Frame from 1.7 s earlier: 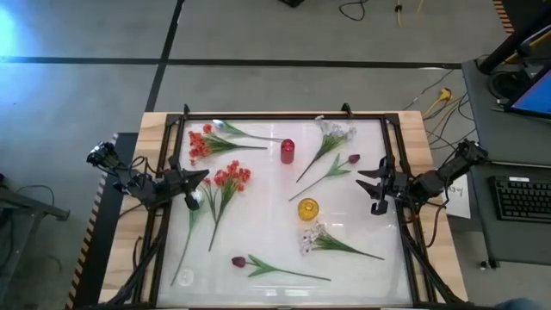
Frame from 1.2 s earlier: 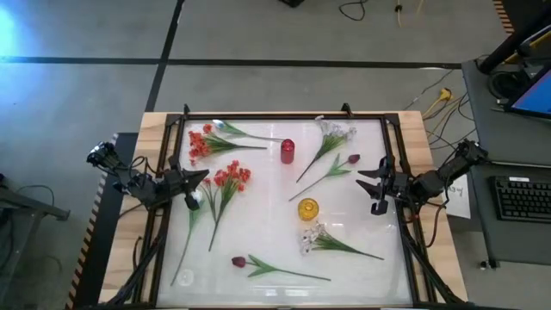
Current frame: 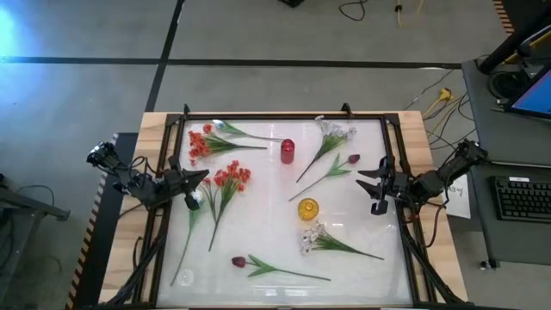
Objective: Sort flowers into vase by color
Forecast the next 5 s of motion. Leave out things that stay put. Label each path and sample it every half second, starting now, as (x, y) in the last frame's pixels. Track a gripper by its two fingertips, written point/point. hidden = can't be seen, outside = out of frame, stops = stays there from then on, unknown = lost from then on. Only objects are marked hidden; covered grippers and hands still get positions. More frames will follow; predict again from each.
white flower bunch: (331, 242) (331, 242) (331, 242) (331, 242) (331, 242) (331, 242) (332, 241) (332, 241) (332, 245) (316, 239) (302, 217)
robot's left gripper: (209, 172)/(209, 172) (203, 164)/(203, 164) (199, 157)/(199, 157) (203, 162)/(203, 162) (209, 170)/(209, 170) (210, 170)/(210, 170) (210, 170)/(210, 170) (210, 170)/(210, 170) (212, 173)/(212, 173) stops
robot's right gripper: (354, 181)/(356, 174) (356, 180)/(356, 175) (346, 205)/(345, 200) (352, 217)/(354, 213) (339, 239)/(341, 231) (335, 252)/(337, 237) (335, 252)/(337, 237) (335, 248)/(337, 240) (336, 247)/(336, 246) (310, 249)/(310, 247) (284, 217)/(284, 215)

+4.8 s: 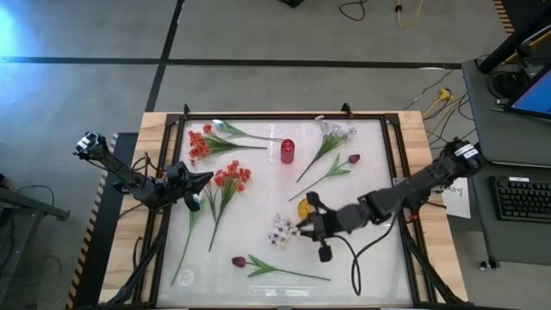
white flower bunch: (301, 231) (304, 196) (306, 157) (304, 120) (299, 117) (297, 125) (295, 133) stops
robot's left gripper: (214, 175)/(214, 175) (210, 170)/(210, 170) (202, 161)/(202, 161) (206, 167)/(206, 167) (206, 168)/(206, 168) (207, 168)/(207, 168) (210, 171)/(210, 171) (210, 168)/(210, 168) (213, 170)/(213, 170) (215, 172)/(215, 172) (217, 174)/(217, 174)
robot's right gripper: (289, 231)/(289, 229) (287, 204)/(286, 202) (290, 154)/(291, 152) (297, 117)/(298, 116) (291, 123)/(291, 122) (288, 127)/(289, 126) (286, 135)/(292, 127) (297, 143)/(305, 132) (308, 162)/(315, 152) (311, 178)/(316, 167) (310, 212)/(313, 199)

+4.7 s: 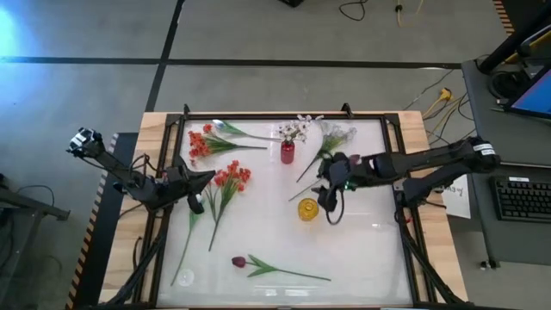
dark red tulip: (272, 268) (272, 268) (272, 268) (272, 268) (272, 268) (271, 268) (269, 267) (275, 250) (289, 224) (303, 199) (315, 184)
robot's left gripper: (216, 173)/(216, 173) (218, 174)/(218, 174) (225, 188)/(225, 188) (236, 214)/(236, 214) (240, 225)/(240, 225) (239, 226)/(239, 226) (235, 220)/(235, 220) (231, 214)/(231, 214) (232, 216)/(232, 216) (233, 212)/(233, 212) (232, 211)/(232, 211)
robot's right gripper: (312, 191)/(316, 180) (307, 225)/(308, 211) (292, 263)/(291, 246) (282, 277)/(282, 260) (276, 277)/(277, 264) (274, 270)/(274, 266) (272, 266)/(272, 266) (271, 255)/(271, 255) (300, 210)/(300, 210) (306, 190)/(306, 190) (315, 190)/(315, 190)

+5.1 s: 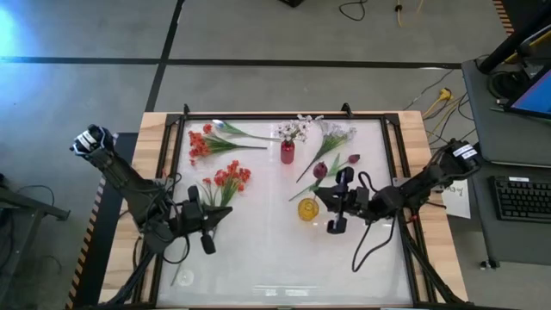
dark red tulip: (317, 183) (315, 177) (310, 182) (304, 187) (294, 189) stops
robot's left gripper: (232, 209)/(232, 209) (233, 205)/(233, 205) (238, 210)/(238, 210) (239, 208)/(239, 208) (239, 205)/(239, 205) (237, 208)/(237, 208) (227, 200)/(227, 200) (224, 205)/(228, 208) (214, 207)/(224, 214) stops
robot's right gripper: (314, 189)/(314, 189) (312, 183)/(312, 183) (308, 186)/(308, 186) (303, 191)/(303, 190) (301, 194)/(304, 186) (307, 199)/(313, 185) (309, 202)/(315, 188) (309, 206)/(314, 191) (310, 209)/(314, 193) stops

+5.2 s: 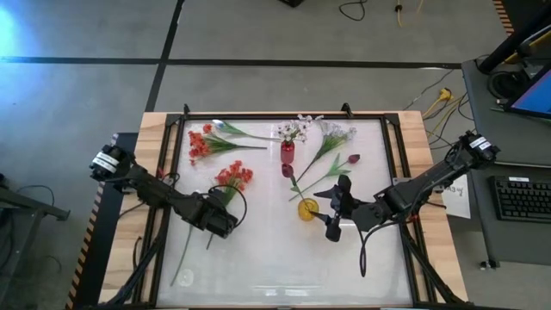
red-orange flower bunch: (227, 193) (232, 193) (233, 178) (238, 157) (259, 166) (292, 189) (318, 200) (336, 206) (332, 205) (339, 207) (343, 191)
robot's left gripper: (217, 208)/(222, 212) (218, 209)/(218, 209) (213, 197)/(213, 197) (212, 171)/(212, 171) (219, 182)/(219, 182) (258, 209)/(258, 209) (293, 218)/(293, 218) (300, 225)/(300, 225) (297, 219)/(297, 219) (287, 216)/(291, 230) (267, 209)/(271, 226)
robot's right gripper: (309, 211)/(313, 195) (310, 211)/(313, 196) (310, 213)/(314, 198) (310, 213)/(314, 198) (309, 214)/(312, 199) (309, 227)/(309, 209) (306, 229)/(305, 204) (297, 224)/(297, 200) (296, 215)/(296, 210) (300, 212)/(300, 211) (319, 199)/(319, 198)

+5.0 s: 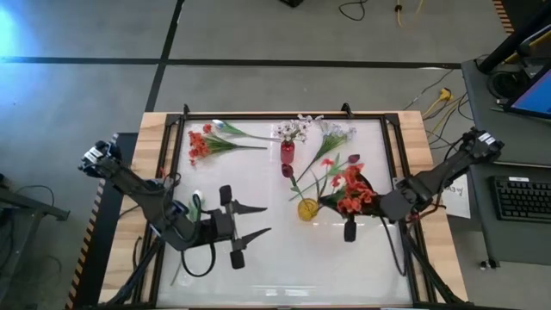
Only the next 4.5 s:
red-orange flower bunch: (343, 191) (334, 187) (329, 189) (323, 190) (314, 189) (309, 187) (302, 182) stops
robot's left gripper: (267, 209)/(271, 226) (256, 202)/(260, 216) (251, 196)/(256, 209) (251, 196)/(256, 209) (251, 196)/(256, 209) (241, 194)/(247, 205) (224, 202)/(230, 210) (199, 216)/(210, 225) (188, 210)/(201, 219) (192, 214)/(201, 220)
robot's right gripper: (319, 199)/(319, 198) (314, 192)/(314, 191) (308, 197)/(309, 196) (308, 200)/(310, 194) (312, 207)/(317, 193) (320, 225)/(322, 208) (324, 227)/(324, 212) stops

